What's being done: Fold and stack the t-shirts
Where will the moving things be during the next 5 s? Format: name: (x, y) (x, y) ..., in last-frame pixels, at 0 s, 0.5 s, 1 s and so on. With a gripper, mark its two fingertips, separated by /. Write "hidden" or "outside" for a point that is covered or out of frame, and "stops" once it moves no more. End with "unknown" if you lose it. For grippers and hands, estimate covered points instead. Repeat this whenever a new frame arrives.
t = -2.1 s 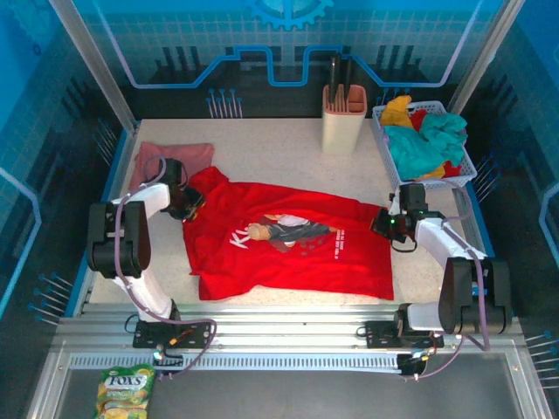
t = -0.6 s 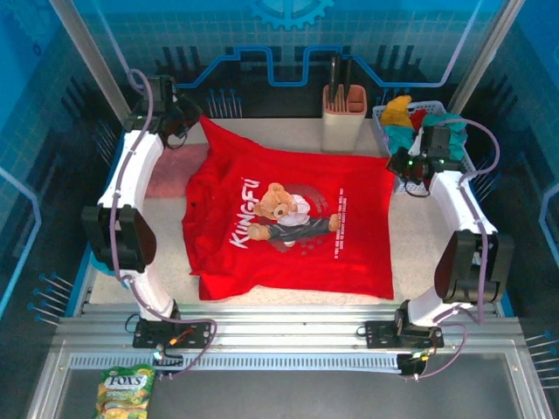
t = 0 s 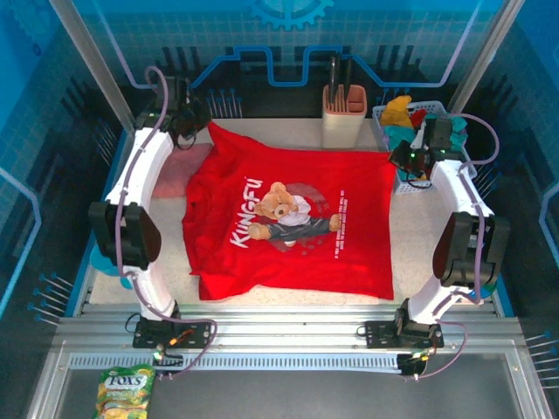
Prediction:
red t-shirt with bear print: (286, 218) (286, 233) (286, 240) stops
robot's left gripper: (208, 120)/(208, 120) (195, 161)/(195, 161) (193, 189)/(193, 189) (189, 221)/(190, 221) (190, 242)/(192, 241) (185, 251)/(195, 250) (188, 223)/(201, 222) (194, 216)/(209, 217) (198, 195)/(213, 196) (219, 193)/(232, 197) (213, 205)/(225, 211)
robot's right gripper: (396, 157)/(397, 157) (392, 185)/(392, 185) (389, 206)/(390, 206) (390, 213)/(390, 213) (391, 219)/(391, 219) (391, 222)/(396, 226) (385, 215)/(400, 226) (371, 203)/(385, 211) (373, 228)/(388, 237) (372, 211)/(386, 220) (362, 221)/(375, 230)

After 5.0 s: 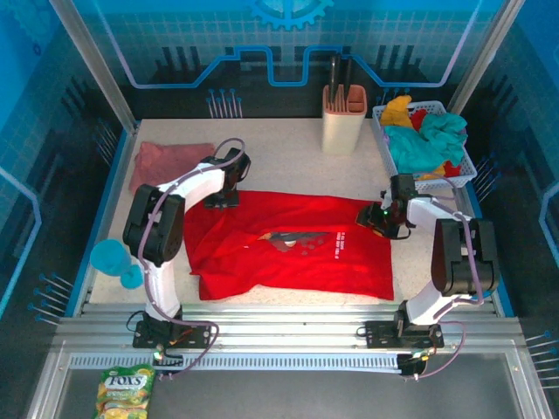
robot's left gripper: (212, 205)/(225, 211) (217, 206)/(232, 214) (216, 211)/(218, 212) (181, 219)/(195, 221) (187, 206)/(204, 207) (191, 195)/(208, 195) (195, 194)/(212, 195) (228, 205)/(241, 209) (232, 225)/(243, 230) (230, 230)/(241, 235) (232, 231)/(241, 235)
robot's right gripper: (362, 221)/(375, 230) (362, 221)/(375, 229) (362, 221)/(375, 229) (362, 220)/(375, 228) (371, 218)/(385, 227) (381, 204)/(395, 213) (384, 205)/(390, 209) (373, 196)/(389, 207) (369, 196)/(387, 206) (369, 203)/(388, 213) (369, 203)/(388, 213)

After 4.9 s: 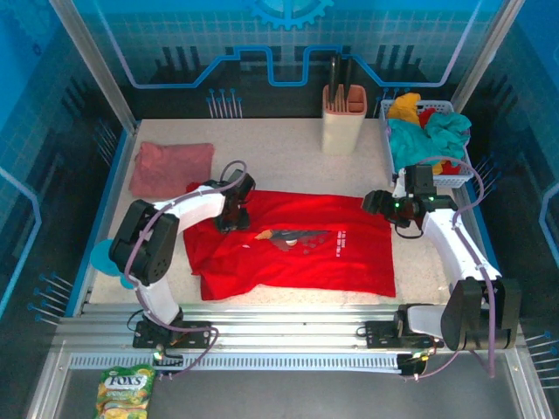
robot's left gripper: (231, 229)/(241, 233) (235, 233)/(236, 233) (233, 238)/(236, 239) (234, 240)/(243, 245) (234, 237)/(248, 245) (233, 238)/(246, 246) (249, 251)/(260, 260) (229, 228)/(242, 234) (198, 206)/(210, 209) (201, 199)/(207, 201) (197, 183)/(197, 183)
robot's right gripper: (369, 203)/(388, 213) (369, 203)/(388, 213) (368, 205)/(386, 214) (368, 204)/(386, 214) (368, 204)/(385, 214) (367, 209)/(385, 219) (367, 209)/(385, 219) (366, 209)/(384, 219) (365, 207)/(382, 216) (360, 206)/(376, 215) (364, 213)/(378, 221)

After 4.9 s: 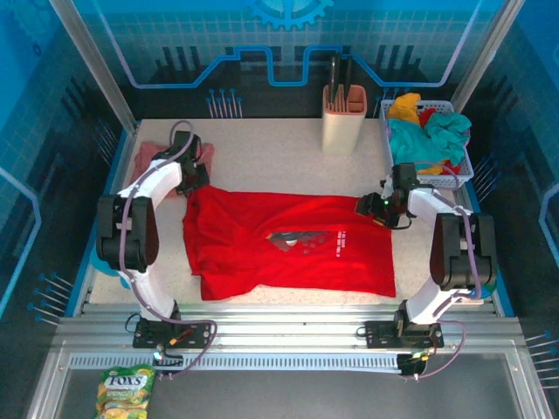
robot's left gripper: (199, 186)/(199, 187) (196, 180)/(197, 180) (182, 176)/(201, 180) (191, 203)/(210, 208) (186, 253)/(206, 256) (196, 273)/(213, 273) (200, 270)/(213, 270) (202, 268)/(213, 268) (204, 265)/(214, 265) (208, 262)/(218, 262) (209, 261)/(219, 262)
robot's right gripper: (361, 210)/(376, 219) (371, 214)/(384, 224) (376, 209)/(391, 220) (364, 205)/(385, 216) (370, 243)/(397, 260) (368, 268)/(394, 289) (367, 276)/(392, 294) (370, 278)/(391, 293) (366, 281)/(386, 294) (357, 277)/(378, 293) (366, 283)/(379, 302)

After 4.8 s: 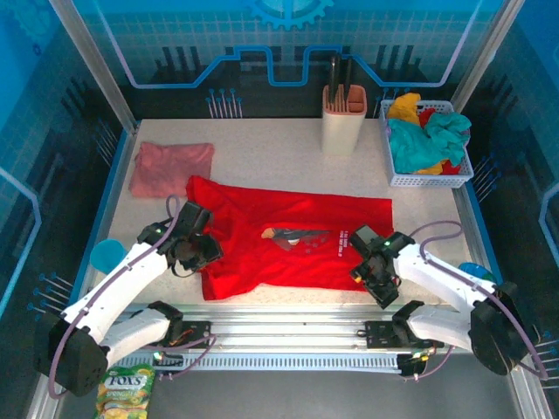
robot's left gripper: (209, 261)/(219, 262) (210, 261)/(219, 262) (211, 261)/(219, 262) (214, 254)/(214, 254) (198, 262)/(213, 263) (210, 277)/(219, 277) (221, 250)/(222, 250) (212, 230)/(230, 231) (206, 251)/(223, 251) (213, 252)/(224, 251) (211, 251)/(221, 250)
robot's right gripper: (362, 278)/(378, 299) (368, 282)/(378, 299) (371, 287)/(372, 290) (374, 275)/(374, 276) (362, 259)/(362, 259) (364, 260)/(364, 261) (366, 253)/(367, 253) (364, 248)/(373, 256) (365, 235)/(390, 255) (381, 266)/(389, 277) (382, 261)/(389, 273)

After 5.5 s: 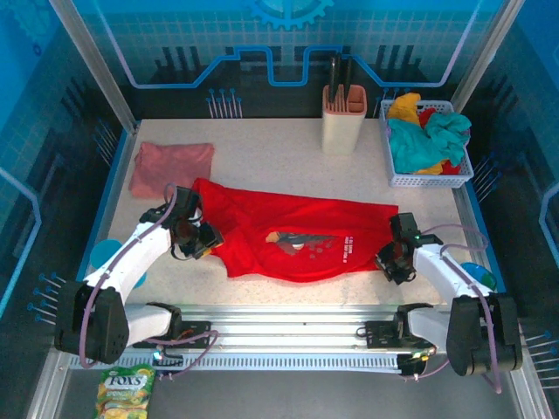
robot's left gripper: (212, 251)/(222, 250) (212, 252)/(223, 251) (221, 254)/(228, 253) (231, 259)/(231, 259) (244, 264)/(245, 264) (262, 254)/(262, 254) (253, 247)/(271, 250) (234, 258)/(243, 258) (231, 255)/(241, 259) (237, 254)/(245, 260) (243, 250)/(250, 256)
robot's right gripper: (383, 265)/(387, 271) (385, 263)/(385, 263) stops

